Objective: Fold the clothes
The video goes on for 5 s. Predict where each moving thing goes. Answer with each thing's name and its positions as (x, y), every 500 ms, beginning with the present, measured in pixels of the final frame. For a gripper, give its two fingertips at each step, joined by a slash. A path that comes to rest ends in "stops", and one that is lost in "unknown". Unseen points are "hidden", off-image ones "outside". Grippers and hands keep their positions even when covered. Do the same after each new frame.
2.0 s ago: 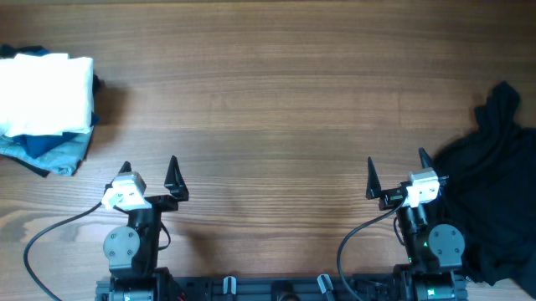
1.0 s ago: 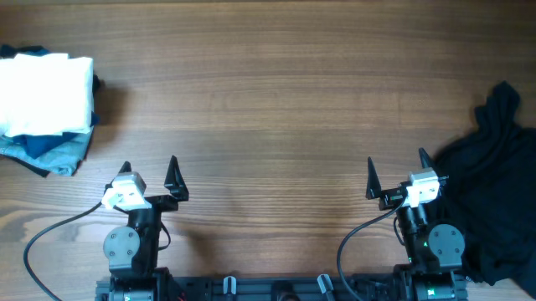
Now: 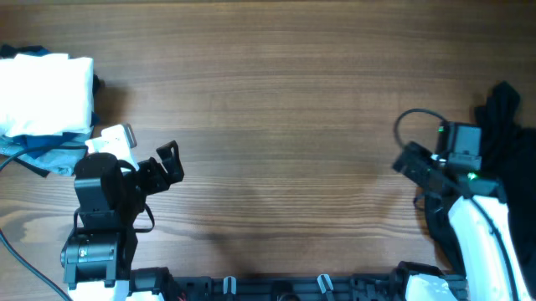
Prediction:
black t-shirt: (494, 199) (452, 176) (393, 153) (343, 138) (316, 129) (249, 107) (223, 98) (223, 98) (223, 98) (211, 107) (210, 114)
robot's left gripper: (130, 154)/(173, 143) (131, 154)/(174, 144) (132, 137)/(174, 127) (210, 131)/(240, 126) (256, 146)/(256, 146) (149, 117)/(183, 98) (178, 169)/(202, 155) (190, 162)/(205, 154) (196, 172)/(210, 165) (165, 178)/(165, 178) (141, 178)/(141, 177)
robot's right gripper: (403, 158)/(439, 182) (430, 195)/(431, 196) (300, 98)/(323, 95) (372, 131)/(407, 146) (371, 134)/(407, 149) (371, 135)/(407, 150) (371, 137)/(407, 152) (371, 137)/(407, 152) (371, 137)/(407, 152) (362, 141)/(395, 150) (322, 122)/(343, 127)

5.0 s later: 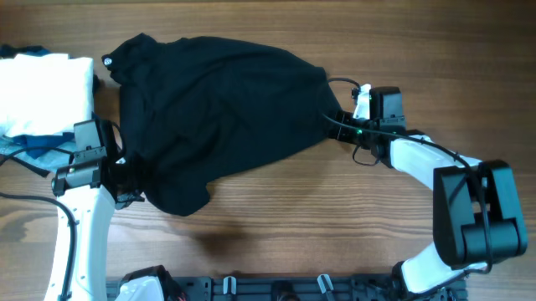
black t-shirt: (210, 114) (230, 115) (276, 130) (276, 130) (276, 130) (286, 134) (295, 137) (304, 42) (286, 85) (302, 122) (297, 122)
robot's left gripper: (141, 178)/(141, 177) (145, 155)/(145, 155) (172, 190)/(189, 180) (207, 196)/(225, 189) (219, 204)/(227, 201) (180, 143)/(180, 143) (129, 97)/(130, 97) outside (196, 105)/(196, 105) (198, 186)/(217, 181) (164, 106)/(190, 95)
robot's right gripper: (322, 122)/(343, 127) (390, 137)/(390, 137) (420, 162)/(420, 162) (420, 162)/(420, 162) (420, 161)/(420, 162) (435, 131)/(435, 131) (499, 89)/(499, 89) outside (425, 113)/(426, 113) (442, 172)/(443, 172) (443, 168)/(443, 168)

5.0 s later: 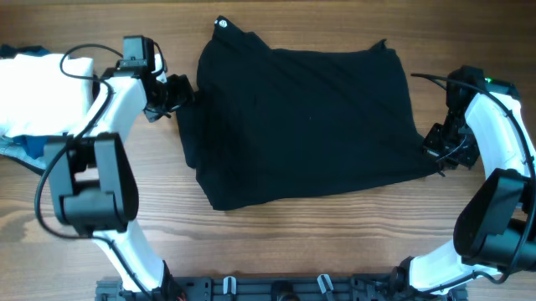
black t-shirt: (297, 122) (297, 122) (297, 122) (284, 114) (278, 112) (274, 111) (272, 115) (273, 124) (274, 131) (274, 131) (273, 138)
robot's left gripper: (164, 106)/(190, 95) (173, 94)/(173, 94) (187, 102)/(197, 98) (190, 105)/(192, 104) (149, 121)/(186, 107) (191, 199)/(229, 188) (199, 180)/(222, 173) (201, 197)/(201, 197) (188, 191)/(189, 191) (189, 189)/(189, 189) (205, 214)/(205, 214)
robot's right gripper: (443, 168)/(443, 168) (437, 160)/(438, 160) (428, 152)/(428, 152) (427, 152)/(427, 152) (411, 139)/(413, 141) (422, 144)/(425, 146) (422, 146)/(425, 147) (423, 155)/(423, 155) (411, 169)/(427, 178) (392, 197)/(393, 198) (430, 158)/(430, 158)

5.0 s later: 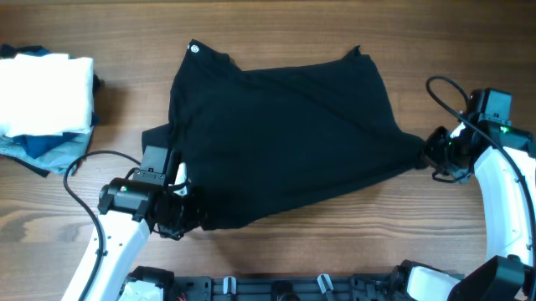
black t-shirt: (273, 138) (272, 128) (270, 118) (275, 118) (280, 120) stops
robot's left gripper: (205, 214)/(205, 214) (201, 157)/(201, 157) (186, 133)/(194, 126) (208, 163)/(231, 152) (215, 167)/(236, 158) (227, 164)/(246, 155) (235, 163)/(250, 155) (223, 158)/(238, 150) (235, 153)/(235, 153) (220, 152)/(228, 148) (223, 156)/(240, 151)
robot's right gripper: (430, 158)/(430, 158) (407, 117)/(407, 117) (377, 92)/(392, 97) (395, 134)/(396, 134) (407, 156)/(407, 156) stops

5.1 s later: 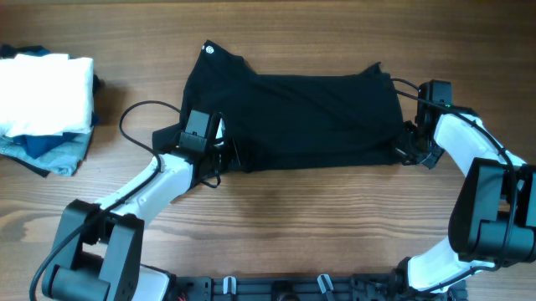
black t-shirt: (280, 120) (280, 125) (282, 140) (283, 150) stops
robot's left gripper: (227, 157)/(243, 153) (227, 98)/(236, 96) (186, 172)/(205, 166) (170, 157)/(192, 148) (178, 152)/(199, 143) (178, 153)/(199, 143) (187, 155)/(207, 146) (221, 144)/(221, 143) (187, 143)/(207, 133) (196, 150)/(199, 149) (175, 175)/(175, 175)
robot's right gripper: (407, 157)/(408, 157) (407, 157)/(408, 157) (418, 185)/(419, 185) (417, 164)/(423, 168) (396, 173)/(411, 181) (401, 146)/(402, 147) (407, 157)/(412, 161) (397, 184)/(400, 186) (399, 183)/(402, 185) (400, 183)/(402, 185) (406, 189)/(408, 191)

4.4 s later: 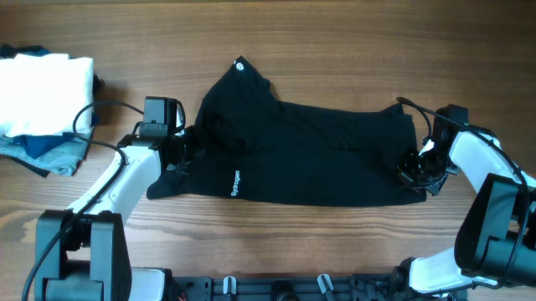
black t-shirt: (283, 150) (284, 152) (285, 154) (286, 155) (286, 155) (286, 155) (285, 155) (285, 155) (284, 160) (283, 165) (283, 166)
robot's left gripper: (191, 148)/(201, 143) (174, 165)/(174, 165) (159, 194)/(175, 183) (201, 153)/(211, 148) (201, 156)/(210, 151) (190, 157)/(201, 153) (187, 136)/(187, 136) (180, 173)/(190, 167) (173, 195)/(180, 191) (169, 96)/(202, 85) (215, 98)/(226, 94)
robot's right gripper: (399, 183)/(402, 185) (400, 184)/(403, 186) (415, 186)/(419, 189) (410, 160)/(420, 167) (409, 159)/(421, 167) (409, 159)/(421, 167) (410, 155)/(422, 162) (393, 167)/(401, 171) (407, 196)/(414, 202) (399, 131)/(426, 149) (398, 132)/(425, 150)

